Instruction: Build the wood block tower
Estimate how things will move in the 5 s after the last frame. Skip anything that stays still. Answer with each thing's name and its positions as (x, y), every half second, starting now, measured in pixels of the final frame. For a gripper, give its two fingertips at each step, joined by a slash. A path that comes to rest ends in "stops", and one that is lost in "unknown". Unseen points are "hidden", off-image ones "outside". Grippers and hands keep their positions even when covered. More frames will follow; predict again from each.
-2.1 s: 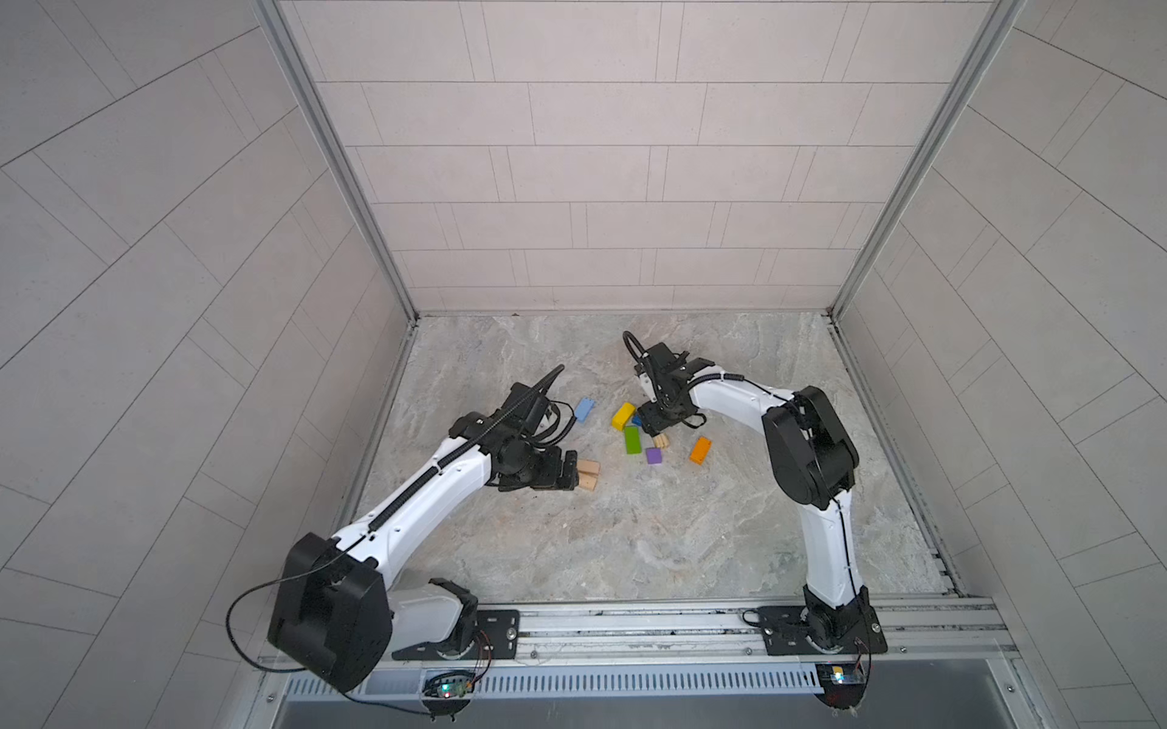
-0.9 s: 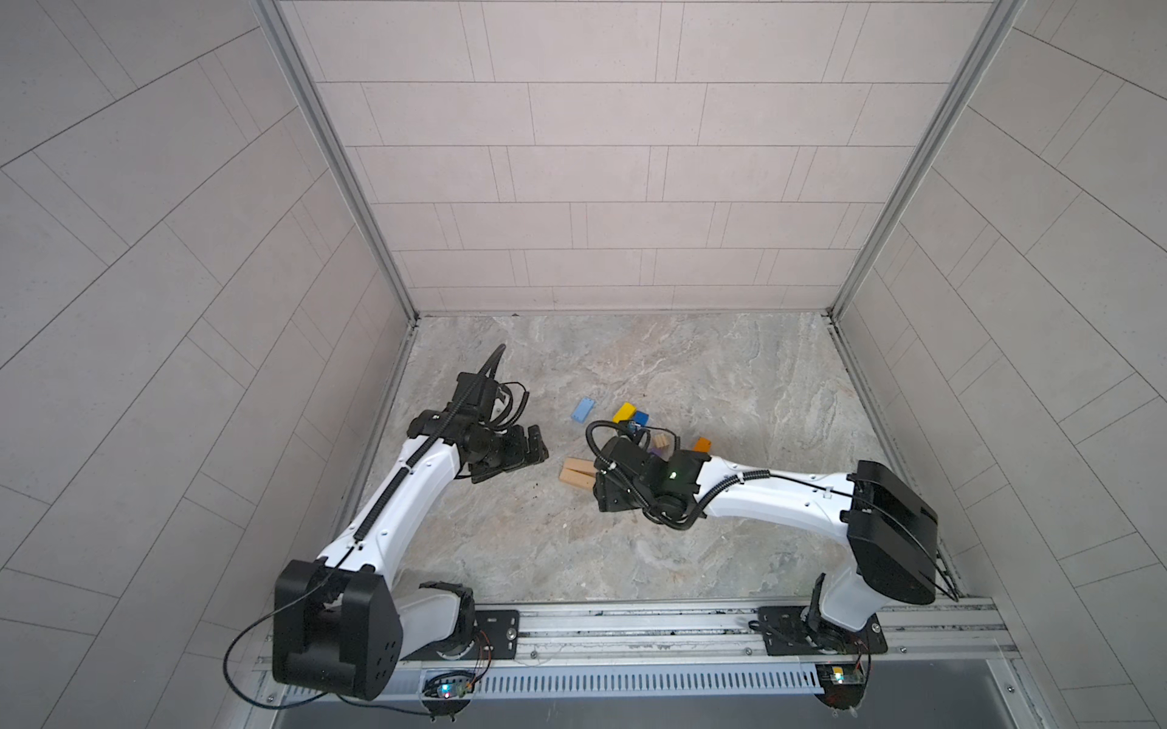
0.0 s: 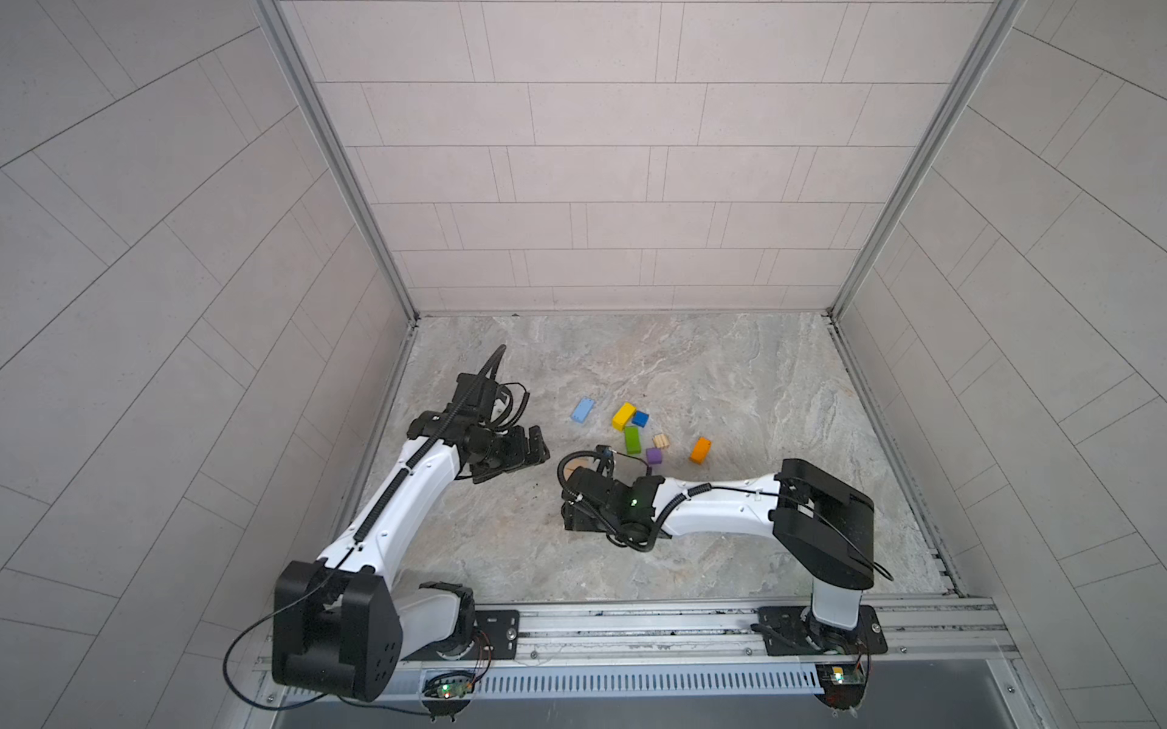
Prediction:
left gripper: (549, 456)/(538, 428) (548, 464)/(537, 436) (550, 479)/(547, 454) (557, 507)/(574, 486) (561, 522)/(592, 504) (561, 520)/(594, 504) (563, 516)/(592, 505) (566, 512)/(590, 506) (569, 508)/(589, 507) stops
right gripper: (565, 505)/(567, 527) (574, 489)/(578, 514) (593, 475)/(600, 503) (627, 465)/(636, 493) (647, 466)/(662, 493) (649, 476)/(669, 503) stops

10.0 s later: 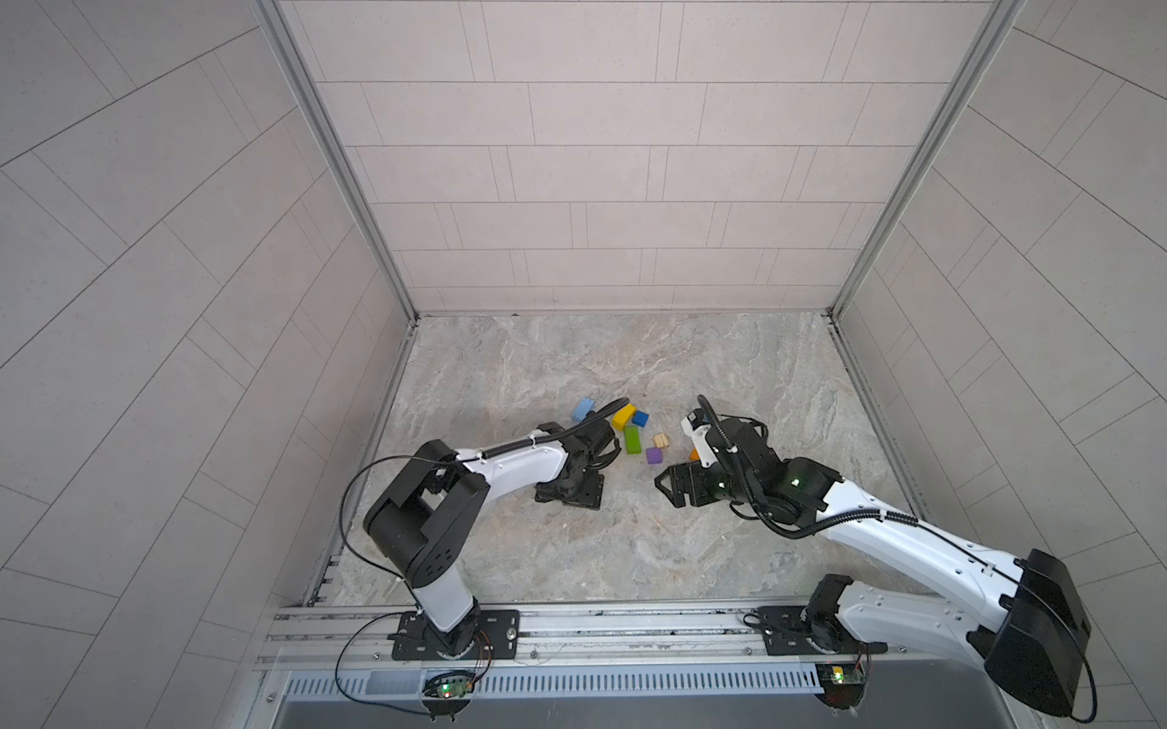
left gripper: (565, 501)/(589, 503) (567, 499)/(591, 501) (568, 498)/(593, 501) (570, 496)/(597, 500) (572, 493)/(603, 498) (589, 492)/(605, 476) (583, 480)/(588, 448) (573, 452)/(577, 420) (578, 417)/(582, 388) (572, 407)/(588, 404) (571, 408)/(592, 413)
right gripper: (656, 479)/(675, 505) (656, 479)/(675, 505) (656, 479)/(675, 505) (656, 479)/(675, 505) (655, 479)/(675, 505) (651, 474)/(669, 498) (650, 455)/(664, 477) (644, 441)/(655, 462) (639, 438)/(650, 460) (654, 447)/(678, 475) (661, 455)/(687, 484)

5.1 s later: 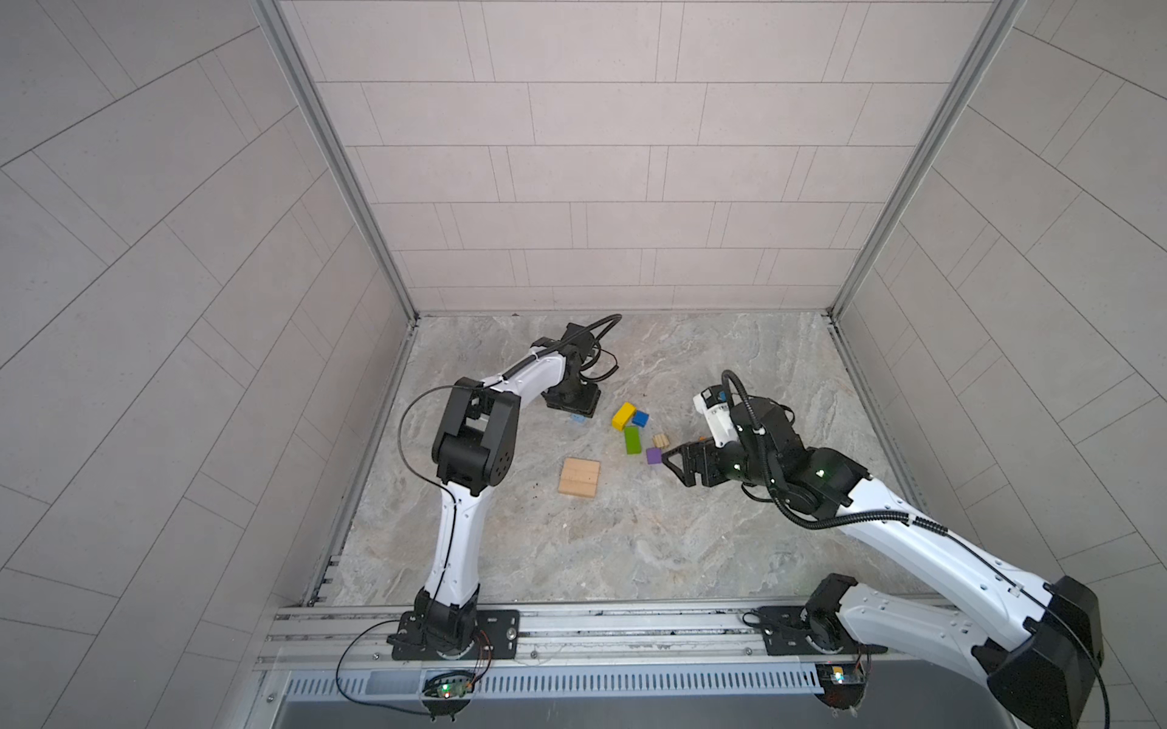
light blue block: (583, 408) (583, 408) (582, 408) (577, 411) (563, 432) hidden hidden hidden hidden hidden hidden
left gripper: (571, 408)/(593, 414) (571, 408)/(593, 414) (572, 407)/(590, 413) (568, 411)/(585, 416) (556, 432)/(573, 437) (558, 456)/(574, 460) (561, 466)/(577, 469) (564, 472)/(580, 475) stops

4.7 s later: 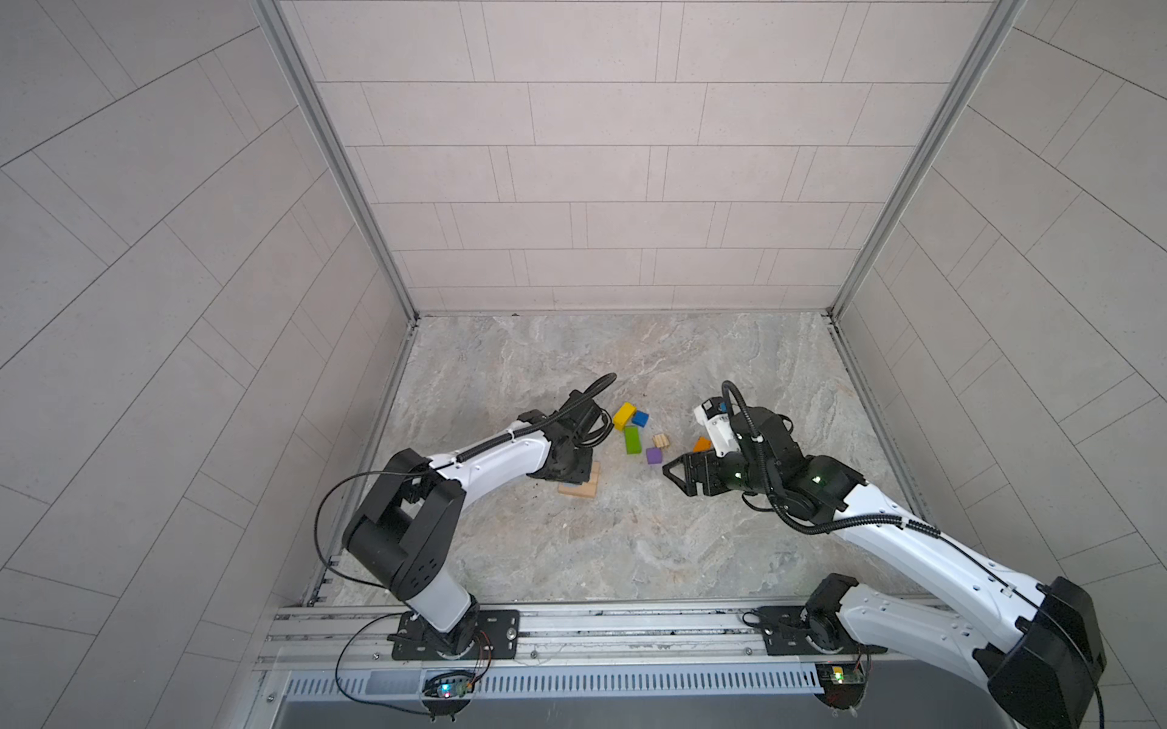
left gripper: (565, 474)/(582, 477) (565, 474)/(582, 477) (565, 474)/(582, 477) (565, 474)/(582, 477) (565, 474)/(582, 477) (563, 476)/(584, 479) (562, 476)/(585, 479) (581, 466)/(605, 470) (600, 456)/(625, 461) (591, 450)/(606, 441) (574, 448)/(574, 417)
right gripper: (662, 467)/(687, 494) (662, 467)/(687, 494) (662, 467)/(687, 494) (662, 467)/(687, 494) (662, 467)/(687, 494) (662, 467)/(687, 494) (662, 467)/(687, 494) (667, 468)/(691, 496) (673, 470)/(695, 498) (659, 452)/(673, 475) (634, 432)/(642, 452)

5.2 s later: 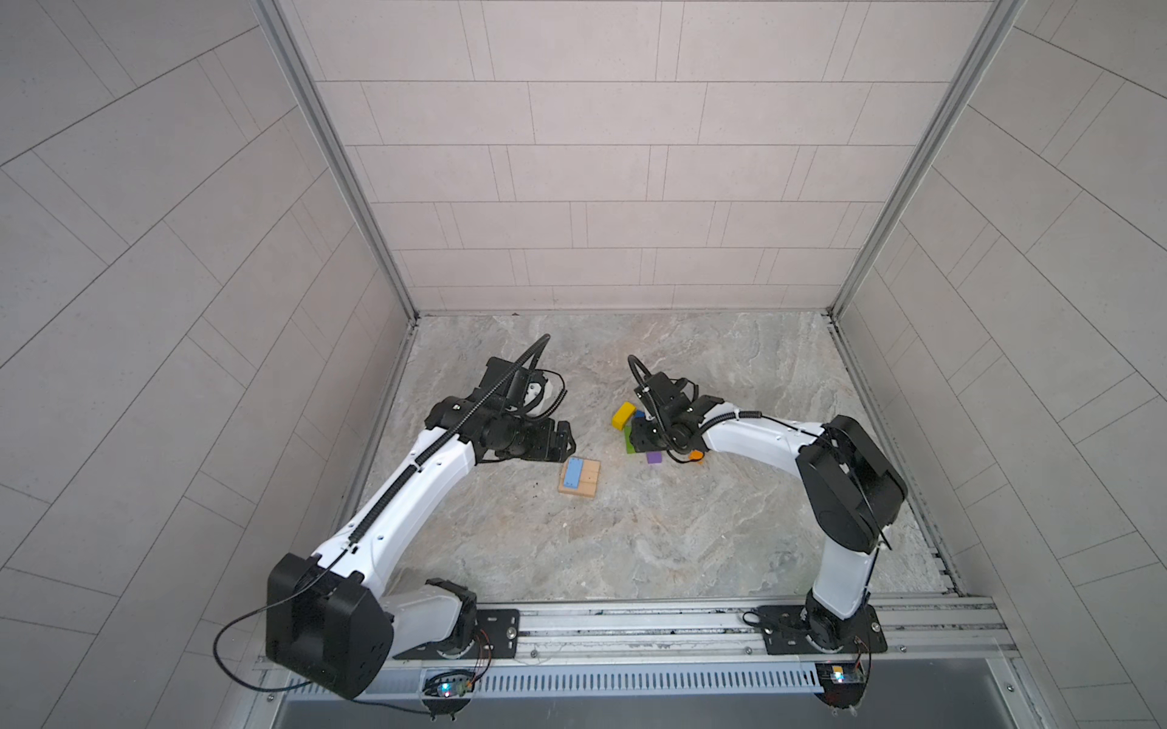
green block: (633, 439) hidden hidden hidden hidden hidden hidden (607, 452) (607, 452) hidden hidden
right gripper: (631, 430)/(636, 450) (622, 447)/(642, 447) (622, 445)/(642, 445) (621, 443)/(641, 443) (621, 444)/(640, 444) (624, 448)/(641, 448) (625, 457)/(642, 456) (617, 458)/(636, 458) (607, 455)/(627, 455) stops

